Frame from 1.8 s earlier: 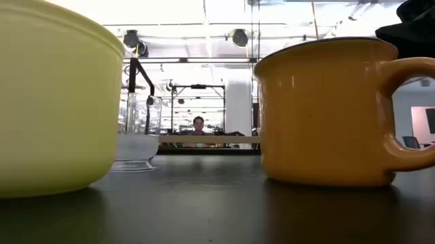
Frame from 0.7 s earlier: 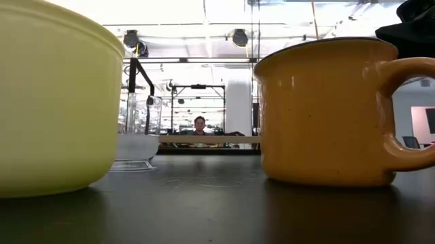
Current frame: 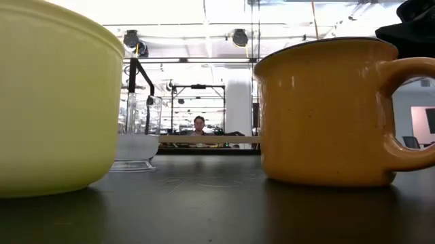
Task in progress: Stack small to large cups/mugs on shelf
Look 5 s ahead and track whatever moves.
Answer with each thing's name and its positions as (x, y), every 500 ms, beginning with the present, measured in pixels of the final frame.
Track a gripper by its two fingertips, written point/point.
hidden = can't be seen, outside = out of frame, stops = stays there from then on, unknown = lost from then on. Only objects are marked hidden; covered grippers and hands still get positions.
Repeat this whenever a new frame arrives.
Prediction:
right gripper: (376, 32)/(379, 33) (376, 32)/(379, 33) (376, 32)/(379, 33) (376, 32)/(379, 33) (376, 32)/(379, 33) (375, 28)/(379, 29) (375, 15)/(379, 16) (362, 3)/(366, 4) (323, 15)/(336, 23) (299, 35)/(317, 44) (319, 59)/(312, 60)

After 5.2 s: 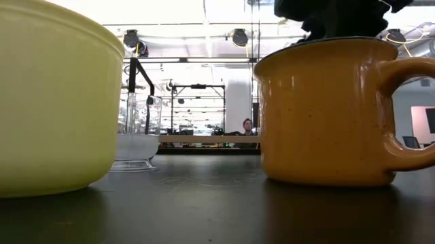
orange ceramic mug: (343, 112) (343, 112) (343, 112) (343, 112) (349, 110) (366, 95) (321, 64) (263, 33) (232, 29) (212, 50) (196, 79)
right gripper: (335, 70)/(311, 68) (330, 79)/(309, 75) (338, 84)/(318, 78) (338, 98)/(322, 92) (335, 99)/(328, 96) (340, 83)/(334, 83) (305, 52)/(303, 53) (262, 20)/(262, 23) (235, 16)/(237, 18) (218, 40)/(221, 42) (204, 72)/(208, 73)

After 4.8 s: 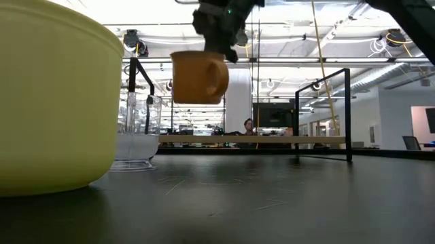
orange ceramic mug: (199, 77) (191, 83) (189, 95) (189, 108) stops
right gripper: (207, 70)/(211, 72) (199, 75)/(203, 76) (198, 88)/(202, 89) (198, 100)/(203, 101) (195, 103)/(205, 104) (192, 99)/(206, 101) outside outside outside (313, 2)/(318, 1) (328, 12)/(332, 13)

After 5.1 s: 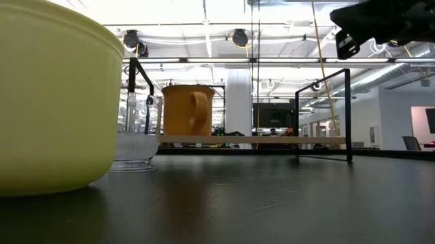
right gripper: (330, 15)/(334, 16) (333, 14)/(337, 14) (333, 16)/(337, 17) (333, 20)/(337, 20) (333, 21)/(337, 22) (333, 25)/(337, 25) (331, 30)/(335, 30) (328, 35)/(332, 35) (334, 27)/(338, 27) (339, 19)/(343, 19) (350, 8)/(354, 8)
left gripper: outside outside outside outside outside (128, 1)/(137, 8) (131, 32)/(138, 36) (135, 72)/(140, 70) (120, 62)/(138, 64) (105, 53)/(135, 59) (92, 60)/(132, 68)

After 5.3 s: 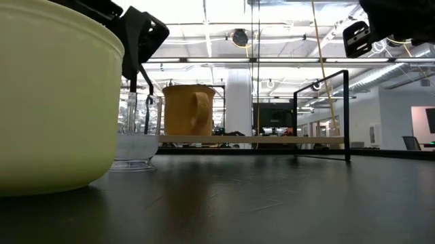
pale yellow mug: (44, 98) (44, 98) (40, 98) (86, 58) (132, 17) hidden hidden (258, 0) (261, 23) (257, 64) (254, 89)
right gripper: (358, 0)/(363, 0) (358, 0)/(363, 0) (358, 0)/(363, 0) (358, 0)/(363, 0) (358, 0)/(363, 0) (358, 0)/(363, 0) (358, 0)/(363, 0) (358, 1)/(363, 1) (359, 7)/(363, 7) (359, 10)/(363, 10) (356, 13)/(360, 13)
left gripper: (85, 71)/(130, 79) (82, 81)/(122, 89) (87, 83)/(96, 85) outside outside outside outside outside (249, 33)/(247, 35) (247, 59)/(244, 61) (245, 84)/(242, 85)

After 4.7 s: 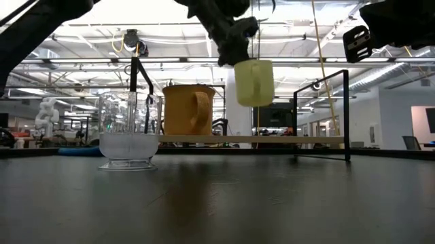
pale yellow mug: (254, 83) (254, 94) (252, 99) (253, 106) (255, 107) (256, 107) (257, 107) (257, 108) (253, 110) stops
left gripper: (246, 77)/(243, 79) (245, 89)/(242, 90) (244, 94)/(240, 95) (244, 100)/(240, 101) (246, 101)/(243, 102) (247, 102)/(243, 103) (246, 104)/(242, 105) (246, 106)/(241, 107) (246, 105)/(238, 107) (247, 93)/(236, 94) (248, 63)/(241, 66)

